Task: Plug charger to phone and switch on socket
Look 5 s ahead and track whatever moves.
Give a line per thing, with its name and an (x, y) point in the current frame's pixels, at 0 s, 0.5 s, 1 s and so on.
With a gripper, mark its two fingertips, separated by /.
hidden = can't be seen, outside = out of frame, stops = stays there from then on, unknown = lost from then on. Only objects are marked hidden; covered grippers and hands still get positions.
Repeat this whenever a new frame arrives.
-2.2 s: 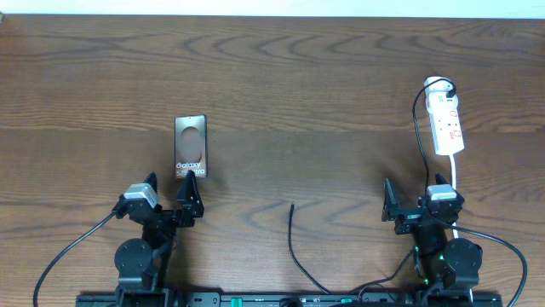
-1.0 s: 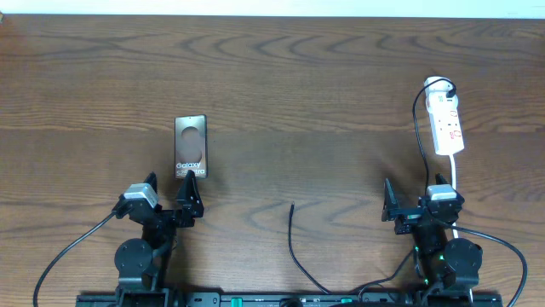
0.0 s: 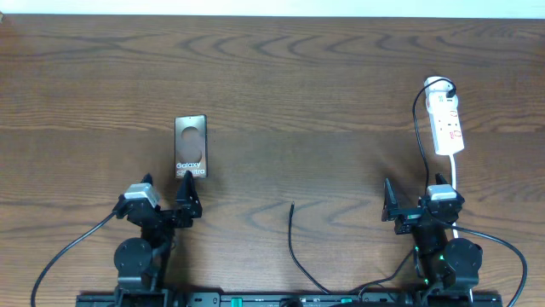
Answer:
robot's left gripper: (152, 176)/(189, 174) (127, 81)/(174, 76) (165, 97)/(184, 95) (162, 119)/(201, 115) (166, 141)/(204, 138) (174, 147)/(211, 143) stops

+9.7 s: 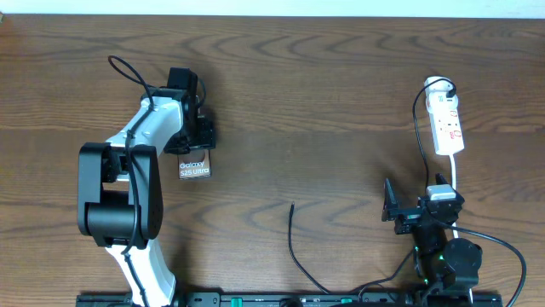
Galaxy smartphone: (194, 147) (194, 147) (198, 142) (210, 134) (224, 125) (217, 113) (211, 107) (208, 108) (193, 125) (195, 129) (204, 127)
robot's left gripper: (182, 149)/(209, 146) (182, 149)/(209, 146) (185, 147)/(212, 144) (190, 125)/(218, 122) (220, 130)/(239, 110) (218, 123)/(221, 91) (212, 118)/(208, 84) (210, 119)/(207, 85) (192, 136)/(195, 105) (192, 143)/(198, 113) (201, 141)/(207, 110)
robot's right gripper: (388, 181)/(434, 176) (388, 181)/(434, 176) (388, 181)/(434, 176) (388, 181)/(434, 176) (388, 181)/(434, 176) (388, 181)/(434, 176) (388, 181)/(434, 176) (388, 181)/(434, 176) (388, 181)/(435, 175) (386, 171)/(427, 162) (353, 98)/(372, 97)

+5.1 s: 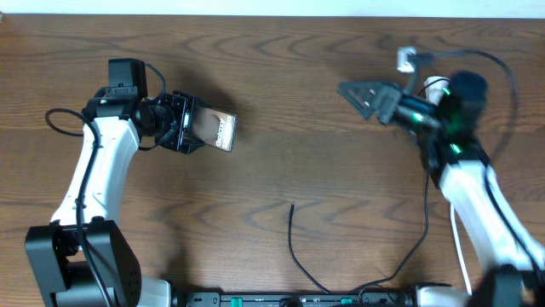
Galaxy smartphone: (205, 126) (217, 130) (217, 140) (215, 140) (222, 142) (225, 144) stops
robot's left gripper: (203, 138)/(209, 108) (211, 141)/(219, 112) (210, 152)/(218, 122) (212, 153)/(218, 123) (217, 154)/(222, 124) (217, 157)/(222, 128) (222, 159)/(228, 129) stops
robot's right gripper: (340, 86)/(352, 87) (276, 109)/(283, 125) (250, 131)/(259, 135) (234, 142)/(244, 144) (225, 137)/(237, 146) (222, 141)/(235, 146) (224, 145)/(234, 147) (227, 146)/(231, 147) stops

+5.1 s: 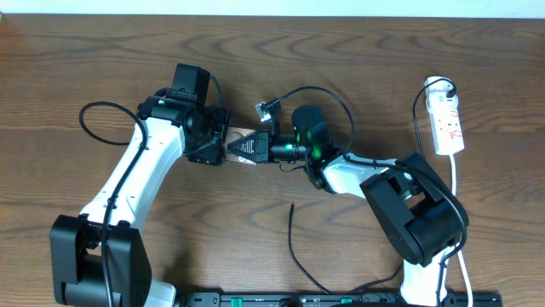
Galaxy smartphone: (228, 144) (228, 144) (244, 138) (272, 104) (254, 95) (239, 87) stops
robot's left gripper: (222, 157)/(228, 127) (222, 158)/(229, 126) (220, 156)/(231, 120) (209, 112)/(220, 78) (206, 88)/(219, 56) (221, 88)/(231, 60) (222, 83)/(231, 54) (221, 80)/(228, 49) (227, 81)/(234, 51) (226, 80)/(234, 52) (225, 74)/(230, 56)
robot's right gripper: (229, 148)/(229, 148) (229, 148)/(230, 148) (248, 140)/(248, 141) (280, 97)/(280, 97) (244, 97)/(244, 98) (244, 91)/(244, 92) (241, 92)/(241, 92) (241, 90)/(241, 91) (234, 94)/(234, 95) stops

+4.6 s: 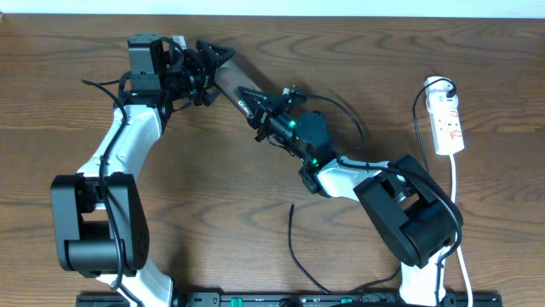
Galaxy smartphone: (235, 86) (235, 87) (236, 87) (236, 88) (236, 88) (209, 85) (175, 85) (150, 94) (176, 96) stops
robot's left gripper: (225, 79)/(233, 52) (225, 72)/(230, 58) (226, 71)/(229, 61) (228, 68)/(229, 65) (228, 67)/(229, 65) (228, 67)/(229, 66) (147, 64)/(146, 63) (145, 64)/(145, 64) (178, 65)/(178, 65) stops
robot's right gripper: (238, 91)/(238, 91) (236, 94)/(236, 94) (235, 95)/(234, 95) (235, 93)/(235, 94) (236, 93)/(235, 93) (239, 78)/(229, 110) (240, 79)/(230, 111) (249, 59)/(259, 80) (262, 110)/(290, 126) (272, 175)/(311, 183) (272, 207)/(311, 214)

